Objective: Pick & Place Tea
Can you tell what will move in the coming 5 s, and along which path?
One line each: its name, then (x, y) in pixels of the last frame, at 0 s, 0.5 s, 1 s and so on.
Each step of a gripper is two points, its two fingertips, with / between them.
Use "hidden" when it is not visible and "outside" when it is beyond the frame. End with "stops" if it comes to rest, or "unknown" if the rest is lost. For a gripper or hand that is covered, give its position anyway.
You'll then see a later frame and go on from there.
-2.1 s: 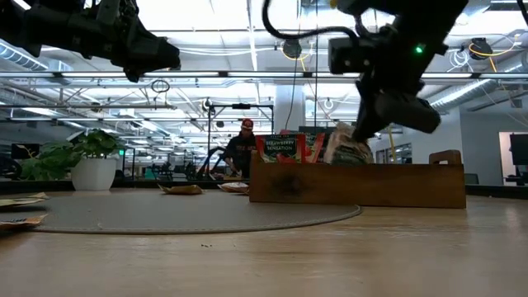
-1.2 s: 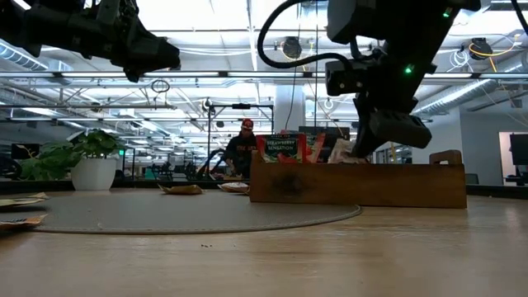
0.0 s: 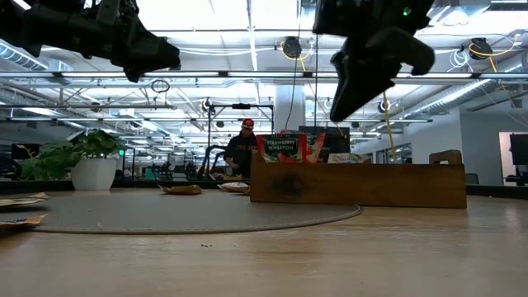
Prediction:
beige tea packet 2: (182, 190) (182, 190) (183, 190) (185, 190) (185, 190) (185, 190) (185, 190) (185, 190) (186, 190) (188, 187) (190, 181)
wooden tea box: (359, 185) (360, 185) (364, 184) (369, 184) (370, 184) (370, 184) (370, 184) (370, 184) (370, 184) (367, 184) (362, 184)
robot's left gripper: (183, 60)/(182, 53) (183, 60)/(182, 53) (183, 60)/(182, 53) (183, 60)/(182, 53) (183, 60)/(182, 53) (183, 60)/(182, 53) (184, 54)/(183, 46) (176, 119)/(179, 116) (174, 179)/(172, 187) (175, 191)/(172, 201) (171, 200)/(171, 201)
robot's right gripper: (329, 132)/(329, 131) (351, 188)/(351, 188) (357, 199)/(357, 199) (352, 195)/(352, 195) (352, 163)/(352, 163) (331, 97)/(331, 97) (329, 83)/(329, 83) (336, 75)/(336, 75) (333, 83)/(333, 83) (334, 91)/(334, 91) (334, 92)/(334, 92)

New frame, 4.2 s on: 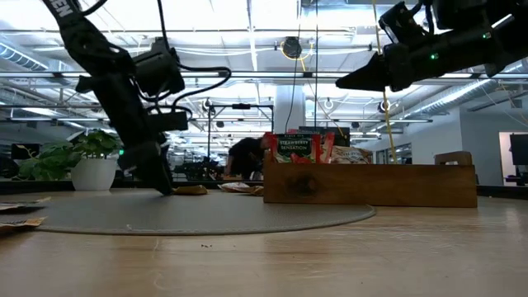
beige tea packet 2: (186, 190) (189, 185) (191, 179) (206, 162) (229, 136) (252, 110) (265, 93) (265, 85) (265, 92) (266, 96) (294, 106)
wooden tea box: (370, 184) (365, 184) (360, 184) stops
robot's left gripper: (175, 187)/(173, 197) (174, 194)/(171, 201) (170, 198)/(170, 198) (202, 125)/(202, 125) (229, 81)/(229, 81) (237, 96)/(237, 96) (243, 82)/(243, 82) (243, 84)/(243, 84) (243, 84)/(243, 84) (243, 84)/(243, 84) (242, 63)/(241, 70)
robot's right gripper: (334, 88)/(334, 88) (335, 92)/(335, 92) (335, 92)/(335, 92) (334, 92)/(334, 92) (317, 74)/(317, 74) (277, 88)/(276, 98) (260, 89)/(255, 107) (265, 75)/(257, 93) (259, 82)/(253, 96) (253, 90)/(253, 90) (265, 65)/(265, 65)

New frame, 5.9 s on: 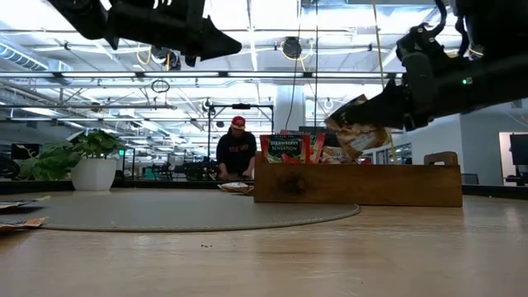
beige tea packet 2: (357, 127) (341, 146) (341, 158) (341, 159) hidden hidden hidden (352, 163) stops
wooden tea box: (358, 184) (358, 184) (358, 184) (359, 184) (364, 184) (368, 184) stops
robot's left gripper: (243, 48)/(244, 47) (243, 48)/(244, 47) (243, 49)/(244, 48) (243, 50)/(244, 48) (242, 59)/(243, 57) stops
robot's right gripper: (342, 124)/(342, 124) (324, 147)/(324, 147) (321, 137)/(324, 138) (317, 106)/(317, 106) (339, 158)/(339, 158) (349, 203)/(349, 203) (343, 182)/(343, 182) (343, 169)/(343, 169) (332, 166)/(332, 166) (320, 158)/(320, 158) (330, 163)/(330, 163)

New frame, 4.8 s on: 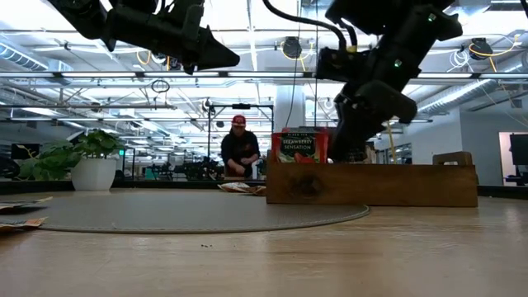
beige tea packet 3: (239, 188) (239, 188) (239, 188) (239, 188) (240, 188) (242, 187) (243, 185) (256, 158) (273, 125) (289, 92) (291, 88)
robot's left gripper: (241, 62)/(242, 60) (241, 61)/(242, 60) (226, 99)/(230, 96) (227, 165)/(231, 174) (232, 181)/(230, 194) (224, 186)/(224, 196) (223, 196)/(223, 197) (230, 176)/(230, 176) (238, 125)/(238, 125) (269, 78)/(269, 78) (276, 66)/(276, 66)
robot's right gripper: (327, 165)/(327, 165) (327, 143)/(327, 143) (332, 119)/(332, 119) (329, 106)/(329, 106) (330, 107)/(330, 107) (330, 107)/(330, 107) (333, 112)/(333, 112) (338, 122)/(338, 122) (339, 126)/(339, 126) (340, 128)/(340, 128) (344, 98)/(344, 98)

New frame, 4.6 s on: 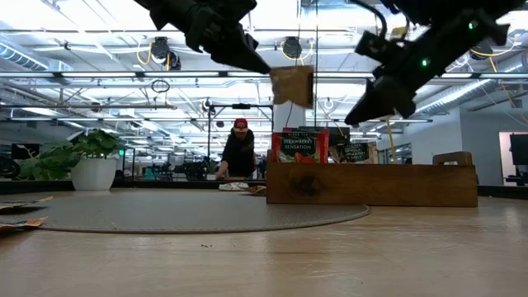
beige tea packet 3: (292, 86) (291, 89) (281, 122) (269, 163) (262, 188) stops
beige tea packet 4: (233, 186) (233, 186) (233, 186) (233, 186) (233, 186) (233, 186) (235, 186) (237, 183) (240, 174) (236, 139) (239, 87)
robot's left gripper: (272, 72)/(272, 72) (275, 67)/(275, 67) (276, 67)/(276, 67) (243, 109)/(243, 109) (218, 166)/(229, 166) (225, 180)/(238, 175) (225, 190)/(237, 188) (225, 193)/(234, 193) (228, 194)/(228, 194) (219, 136)/(219, 136) (226, 83)/(226, 83)
robot's right gripper: (345, 128)/(345, 128) (346, 85)/(346, 87) (281, 110)/(286, 112) (280, 106)/(285, 111) (285, 95)/(289, 100) (288, 107)/(292, 110) (288, 106)/(292, 110) (288, 106)/(292, 110) (288, 107)/(293, 111) (289, 108)/(293, 112) (280, 90)/(283, 97)

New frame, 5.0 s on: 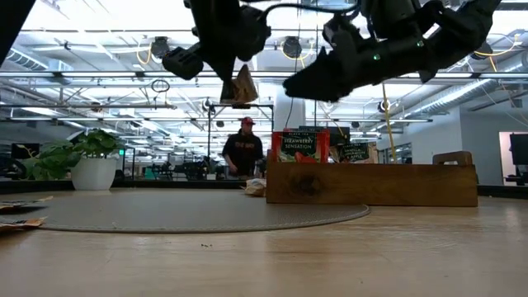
beige tea packet 4: (239, 87) (238, 86) (236, 88) (237, 93) (246, 106) (269, 78) (293, 49) (302, 38) (302, 38) (296, 59) (318, 82)
robot's left gripper: (226, 83)/(226, 83) (223, 84)/(222, 84) (221, 86)/(221, 86) (220, 87)/(220, 87) (207, 47)/(206, 47) (240, 3)/(241, 2) (270, 48)/(273, 33) (296, 35)/(297, 18) (292, 44)/(293, 40) (278, 57)/(278, 57) (319, 87)/(319, 87)
robot's right gripper: (280, 90)/(283, 97) (261, 87)/(262, 90) (239, 93)/(241, 94) (241, 95)/(241, 95) (254, 111)/(254, 111) (305, 66)/(305, 66) (310, 44)/(310, 44) (309, 47)/(309, 47) (308, 43)/(308, 43) (310, 64)/(313, 66) (341, 56)/(344, 58)

